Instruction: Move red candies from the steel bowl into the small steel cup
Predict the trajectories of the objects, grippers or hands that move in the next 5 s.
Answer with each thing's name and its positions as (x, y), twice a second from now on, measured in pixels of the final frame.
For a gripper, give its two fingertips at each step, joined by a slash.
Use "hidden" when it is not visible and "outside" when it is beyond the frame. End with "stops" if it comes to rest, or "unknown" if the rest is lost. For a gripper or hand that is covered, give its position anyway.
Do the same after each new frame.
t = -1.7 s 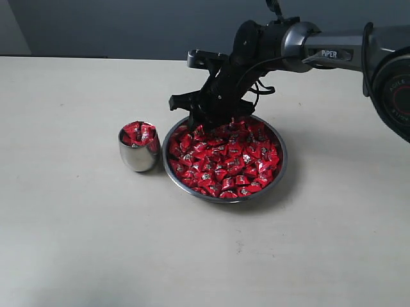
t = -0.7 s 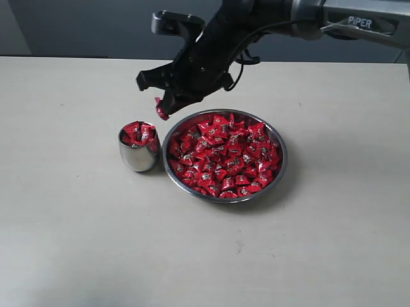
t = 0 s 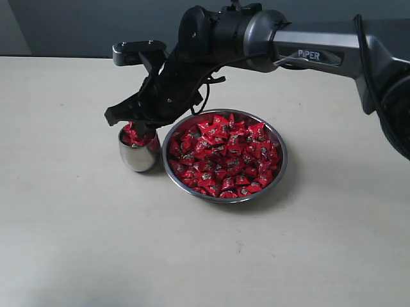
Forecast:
red wrapped candy: (239, 130) (239, 130) (239, 130) (239, 130) (239, 131) (240, 133) (238, 129) (226, 121) (191, 125) (156, 128) (143, 129)
robot's right gripper: (134, 135)/(135, 135) (132, 133)/(140, 131) (188, 106)/(196, 105) (239, 122)/(246, 122) (233, 136)/(240, 137) (223, 136)/(248, 139) (227, 142)/(239, 144) (223, 104)/(223, 104) (146, 120)/(146, 120) (146, 129)/(147, 129) (142, 131)/(143, 131)

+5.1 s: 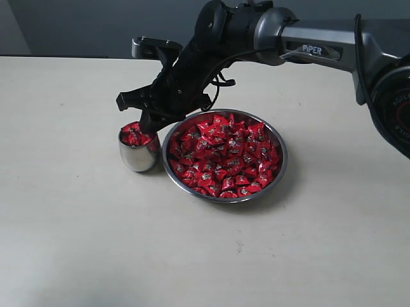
robot's right gripper: (137, 131)/(147, 131) (133, 113)/(149, 113) (172, 92)/(190, 89) (214, 14)/(218, 13) outside outside outside (357, 50)/(357, 50) outside outside outside

